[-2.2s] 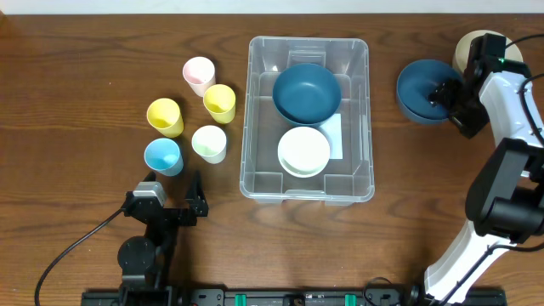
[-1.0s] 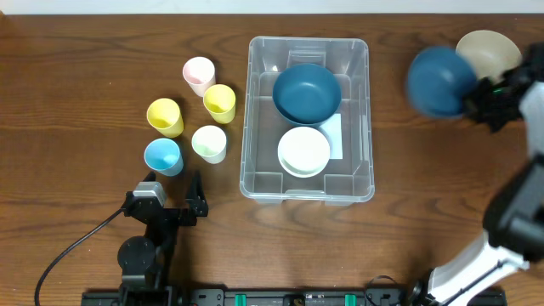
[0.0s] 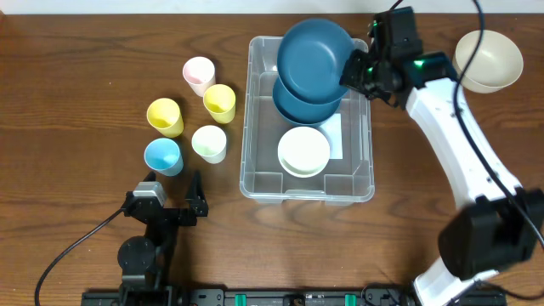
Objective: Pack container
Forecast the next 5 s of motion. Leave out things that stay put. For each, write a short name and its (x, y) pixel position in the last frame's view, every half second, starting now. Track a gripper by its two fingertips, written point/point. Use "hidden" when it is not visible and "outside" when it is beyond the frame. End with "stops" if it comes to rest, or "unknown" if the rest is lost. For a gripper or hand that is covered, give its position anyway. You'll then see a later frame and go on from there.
dark blue bowl: (315, 61) (308, 84) (305, 92) stops
cream bowl: (488, 61) (488, 61) (488, 61) (488, 61) (488, 61) (488, 61) (487, 63) (486, 68) (481, 75) (416, 43) (347, 31)
robot's right gripper: (348, 76)/(348, 76) (335, 94)/(336, 95) (324, 91)/(347, 99) (413, 23)/(455, 48) (486, 73)/(514, 104) (503, 84)/(523, 118) (500, 80)/(517, 113) (493, 91)/(504, 113) (496, 107)/(496, 107) (505, 37)/(505, 37) (348, 44)/(348, 44)

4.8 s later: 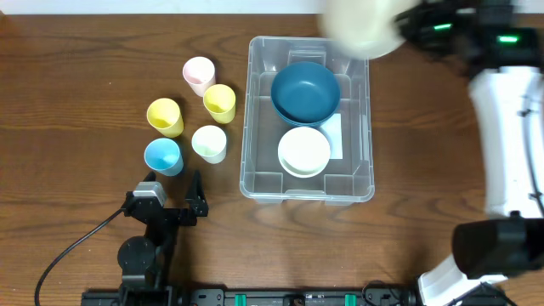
cream bowl: (367, 17) (315, 52) (304, 81) (306, 89) stops
robot's left gripper: (155, 173)/(197, 172) (155, 173)/(197, 172) (155, 173)/(197, 172) (155, 173)/(197, 172) (155, 173)/(197, 172) (155, 173)/(197, 172) (155, 172)/(197, 172) (165, 171)/(205, 174) (140, 174)/(187, 164) (133, 179)/(171, 154) (126, 193)/(158, 164)
robot's right gripper: (394, 20)/(394, 20) (337, 67)/(337, 67) (336, 92)/(336, 92) (323, 91)/(348, 98) (358, 30)/(402, 45) (473, 76)/(509, 112) (474, 110)/(505, 144) stops

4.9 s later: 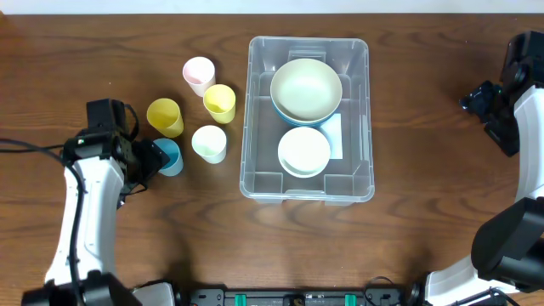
light blue cup: (164, 157) (164, 157) (165, 159) (164, 164) (152, 150) (138, 131) (243, 133) (310, 153) (328, 166) (336, 169) (342, 177)
robot's left gripper: (124, 192)/(157, 162) (132, 191)/(164, 165) (136, 188)/(162, 167) (146, 177)/(152, 173) (148, 173)/(149, 172) (122, 145)/(123, 144) (216, 135)/(217, 135) (295, 154)/(296, 154) (312, 165)/(313, 165) (320, 166)/(321, 167) (326, 176)/(327, 176)

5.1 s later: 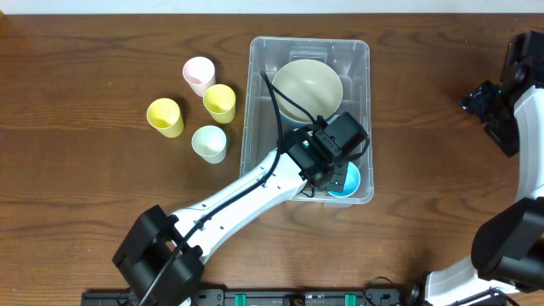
pale green cup: (209, 144) (209, 144) (209, 144) (209, 144) (209, 144) (209, 144) (204, 132) (198, 116) (284, 145) (332, 170) (340, 177)
robot's left gripper: (326, 177)/(327, 177) (318, 174)/(334, 178) (261, 131)/(298, 130) (175, 132)/(207, 116) (177, 148)/(207, 134) (183, 162)/(204, 151) (197, 155)/(198, 154) (185, 127)/(186, 126) (274, 145)/(275, 145) (316, 169)/(317, 169) (322, 173)/(323, 173)

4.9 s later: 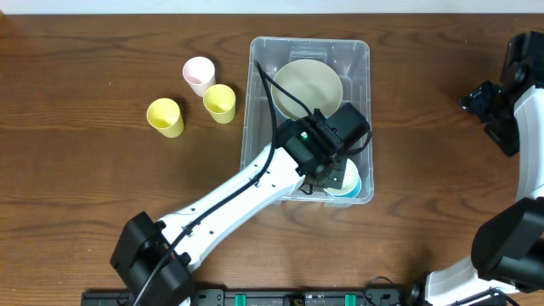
yellow cup: (165, 117) (165, 117) (165, 117) (165, 117) (165, 117) (165, 117) (165, 117) (165, 117) (164, 118) (162, 109) (190, 112)
robot's left gripper: (322, 173)/(322, 174) (323, 173)/(324, 173) (319, 173)/(331, 176) (246, 125)/(293, 126) (134, 122)/(173, 99) (126, 136)/(159, 112) (132, 137)/(164, 114) (138, 139)/(164, 120) (147, 130)/(155, 125) (150, 128)/(151, 127) (150, 87)/(150, 86)

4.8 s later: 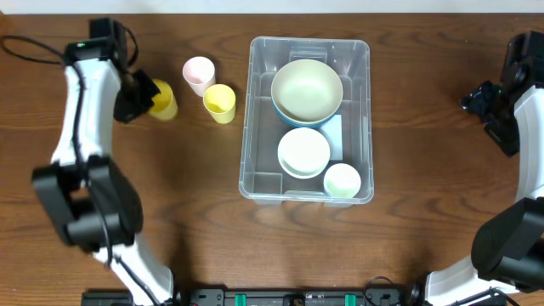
yellow cup: (159, 99) (237, 130) (316, 161) (342, 166) (342, 169) (341, 174) (343, 178) stops
yellow cup: (219, 104) (219, 104) (219, 104) (219, 104) (219, 104) (219, 104) (219, 104) (219, 104) (219, 104) (217, 106) (208, 100)
robot's left gripper: (146, 111)/(146, 111) (221, 108)/(222, 108) (307, 159)/(308, 159) (325, 163)/(326, 163) (325, 166)/(326, 166) (313, 166)/(333, 172) (284, 130)/(327, 135) (178, 87)/(215, 69) (185, 111)/(219, 94) (202, 107)/(203, 107) (199, 124)/(199, 124)

